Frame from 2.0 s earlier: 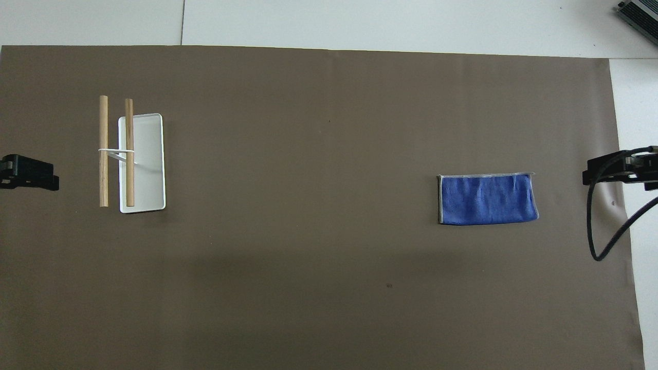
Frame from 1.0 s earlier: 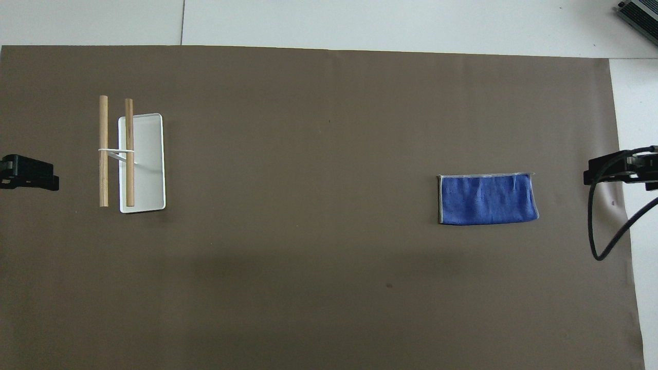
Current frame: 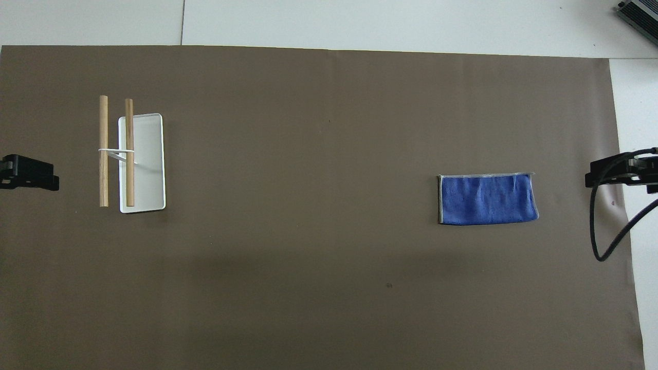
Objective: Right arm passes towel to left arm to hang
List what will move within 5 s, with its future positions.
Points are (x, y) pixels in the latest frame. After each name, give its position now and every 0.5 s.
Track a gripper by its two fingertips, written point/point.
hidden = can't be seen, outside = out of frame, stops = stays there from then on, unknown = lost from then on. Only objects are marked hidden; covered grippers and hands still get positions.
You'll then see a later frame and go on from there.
robot's right gripper: (648, 187)/(590, 181) (648, 187)/(590, 181) (648, 187)/(590, 182) (586, 190)/(536, 188) (544, 200)/(500, 200) (534, 198)/(495, 197) (530, 191)/(493, 189) (520, 194)/(485, 194) (516, 198)/(483, 199) (500, 198)/(494, 199) (493, 190)/(491, 190)

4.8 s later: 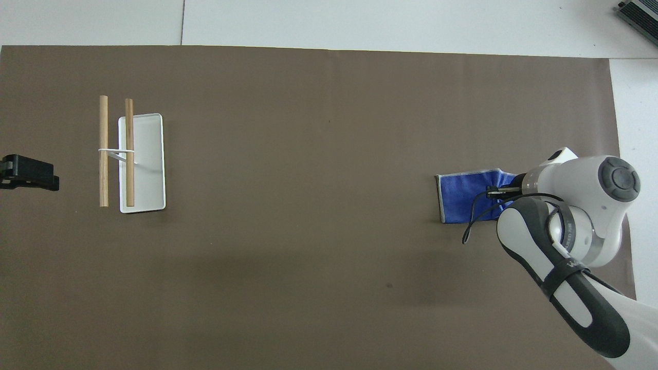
blue towel: (482, 196) (474, 184) (464, 173) (414, 158) (358, 145) (304, 143) (290, 144) (283, 149) (285, 149) (278, 153) (228, 142)
robot's left gripper: (52, 183)/outside (52, 183)/outside (52, 183)/outside (59, 187)/outside (84, 203)/(25, 211) (188, 144)/(164, 188) (235, 126)/(234, 177) (257, 125)/(257, 172) (264, 143)/(263, 163) (255, 143)/(255, 144) (195, 99)/(195, 100)
robot's right gripper: (493, 195)/(491, 195) (494, 183)/(492, 183) (481, 170)/(479, 169) (430, 155)/(429, 153) (375, 131)/(374, 128) (315, 135)/(315, 131) (309, 135)/(309, 132) (303, 140)/(303, 137) (303, 141)/(303, 138) (303, 141)/(303, 138) (324, 161)/(318, 126)

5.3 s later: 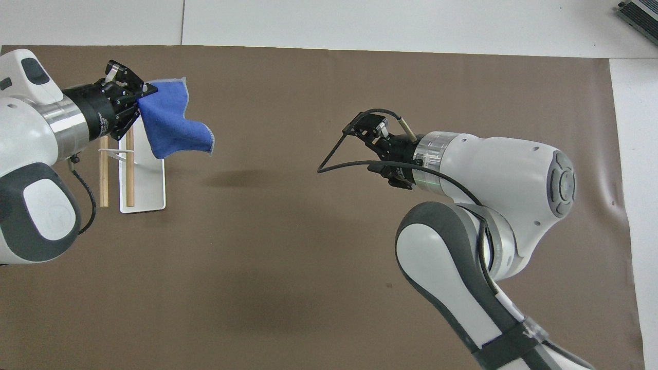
blue towel: (173, 121) (162, 127) (147, 125) (120, 123) (114, 122) (111, 124) (115, 127) (123, 127) stops
robot's left gripper: (151, 88)/(151, 89) (151, 95)/(150, 96) (125, 96)/(125, 97) (67, 101)/(67, 102) (54, 104)/(54, 105) (51, 106)/(51, 107) (64, 140)/(64, 141) (89, 140)/(89, 141) (94, 144)/(94, 145) (93, 145)/(93, 146) (86, 143)/(85, 145)
robot's right gripper: (370, 164)/(347, 130) (473, 160)/(435, 147) (549, 158)/(500, 150) (624, 163)/(567, 155) (642, 176)/(585, 168) (642, 178)/(586, 170) (650, 178)/(593, 171) (648, 179)/(592, 172) (650, 171)/(592, 167) (645, 179)/(588, 175) (643, 179)/(587, 175)

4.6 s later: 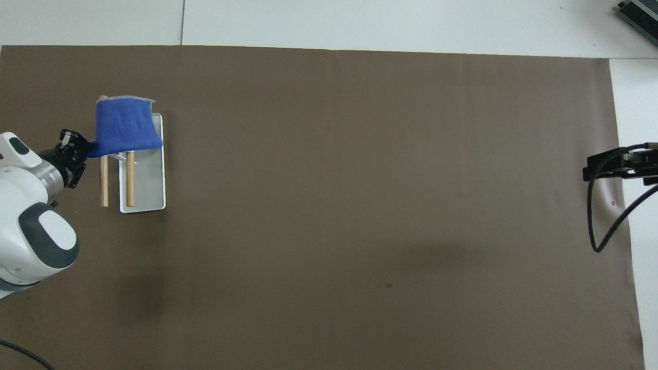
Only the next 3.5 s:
robot's left gripper: (90, 144)/(90, 145) (82, 141)/(82, 146) (61, 116)/(61, 149) (50, 107)/(28, 141) (20, 148)/outside (12, 161)/outside (28, 153)/outside unknown

